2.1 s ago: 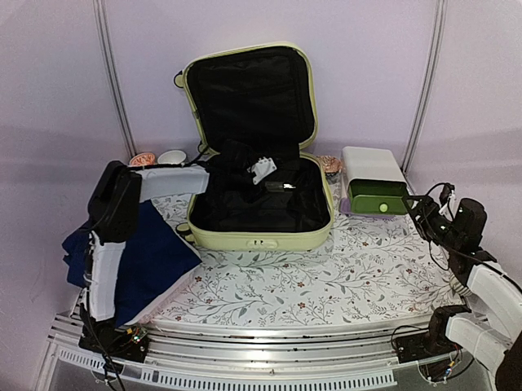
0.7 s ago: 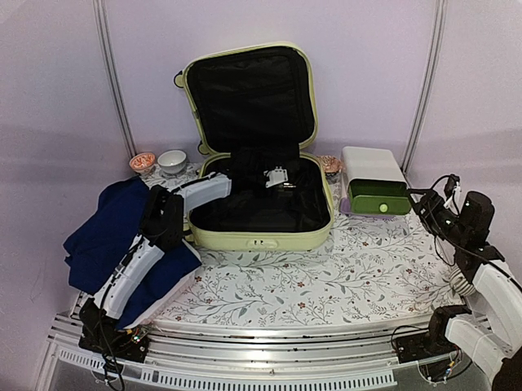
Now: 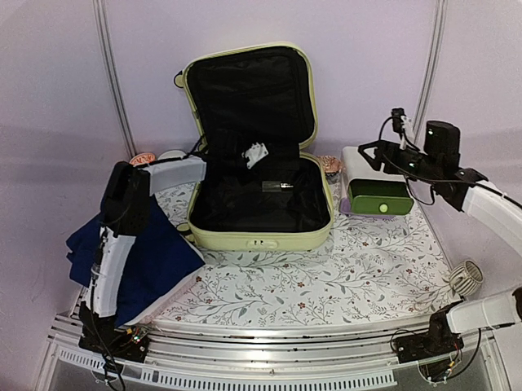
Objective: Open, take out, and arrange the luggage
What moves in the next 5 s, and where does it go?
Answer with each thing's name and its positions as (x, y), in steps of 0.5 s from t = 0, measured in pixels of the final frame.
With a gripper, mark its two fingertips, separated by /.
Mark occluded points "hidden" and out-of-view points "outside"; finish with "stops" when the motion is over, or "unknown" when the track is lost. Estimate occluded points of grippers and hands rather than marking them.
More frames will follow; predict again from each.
small clear bottle: (277, 187) (277, 187) (277, 187) (278, 189) (280, 197) stops
robot's left gripper: (259, 164)/(263, 172) (228, 147)/(241, 153) (194, 199)/(215, 204) (186, 210)/(207, 211) (187, 206)/(209, 207) (186, 200)/(208, 200) (186, 200)/(208, 200) (187, 201)/(210, 200) stops
robot's right gripper: (359, 149)/(374, 151) (297, 166)/(306, 159) (273, 210)/(273, 210) (276, 246)/(276, 245) (283, 232)/(286, 225) (291, 198)/(295, 187) (305, 197)/(309, 183) (302, 204)/(305, 187) (295, 200)/(297, 182) (284, 203)/(285, 185) (279, 201)/(281, 183)

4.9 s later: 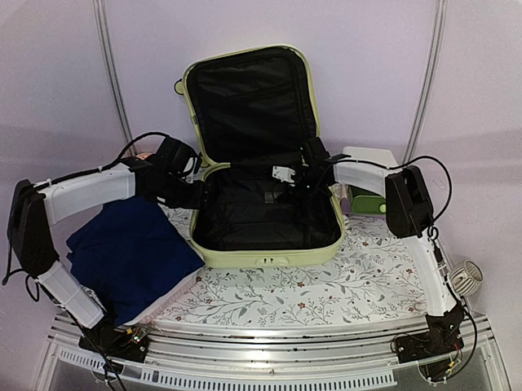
small clear bottle: (280, 197) (279, 197) (277, 195) (277, 193) (286, 186) (307, 168) (360, 177) (377, 187) (378, 188) (385, 188) (387, 188)
robot's left gripper: (190, 201)/(213, 202) (191, 202)/(213, 202) (192, 202)/(214, 203) (192, 202)/(214, 203) (192, 202)/(214, 203) (193, 201)/(215, 202) (197, 195)/(219, 195) (199, 185)/(222, 185) stops
robot's right gripper: (277, 201)/(278, 182) (293, 196)/(296, 181) (287, 200)/(288, 187) (287, 196)/(288, 187) (299, 194)/(300, 184) (315, 171)/(318, 159) (375, 182)/(379, 171) (391, 194)/(394, 184) (381, 190)/(385, 176) (383, 180)/(390, 164) (374, 179)/(392, 176)

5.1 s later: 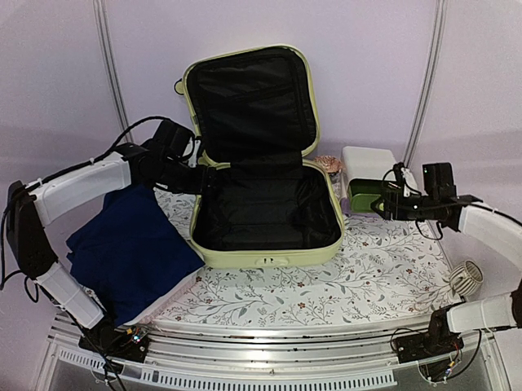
green drawer: (379, 198) (379, 198) (379, 198) (378, 196) (376, 191) stops
navy blue garment: (133, 252) (133, 252) (133, 252) (133, 252) (133, 252) (133, 252) (133, 252) (133, 252) (133, 252) (134, 252) (146, 249)
white plastic basket: (136, 263) (136, 263) (136, 263) (136, 263) (136, 263) (136, 263) (136, 263) (136, 263) (136, 263) (136, 263) (149, 261)
robot's left gripper: (197, 186)/(220, 187) (197, 190)/(221, 191) (197, 194)/(220, 195) (198, 193)/(221, 194) (197, 196)/(220, 196) (188, 189)/(212, 189) (131, 207)/(152, 201) (94, 240)/(104, 232) (61, 243)/(61, 243) (77, 275)/(77, 275) (99, 264)/(99, 264)
robot's right gripper: (372, 204)/(387, 206) (391, 213)/(397, 222) (387, 210)/(389, 219) (384, 201)/(385, 209) (379, 190)/(380, 196) (379, 183)/(380, 193) (378, 178)/(385, 189) (376, 186)/(385, 194) (375, 182)/(385, 190) (358, 176)/(370, 181) (331, 211)/(343, 210)

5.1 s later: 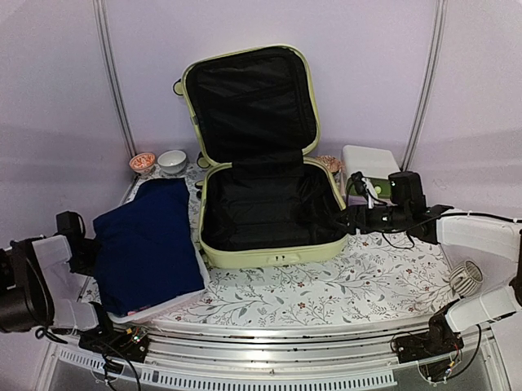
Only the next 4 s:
navy blue garment: (148, 248) (153, 236) (153, 235) (154, 234) (158, 234) (162, 232) stops
robot's left gripper: (101, 260)/(101, 260) (119, 224)/(119, 224) (92, 195)/(101, 185) (79, 216)/(102, 201) (105, 207)/(131, 203) (116, 196)/(143, 197) stops
robot's right gripper: (329, 221)/(341, 219) (321, 239)/(333, 233) (337, 208)/(357, 203) (396, 188)/(422, 190) (403, 197)/(428, 196) (407, 190)/(432, 187) (399, 204)/(421, 199) (393, 203)/(418, 200) (393, 202)/(418, 198)

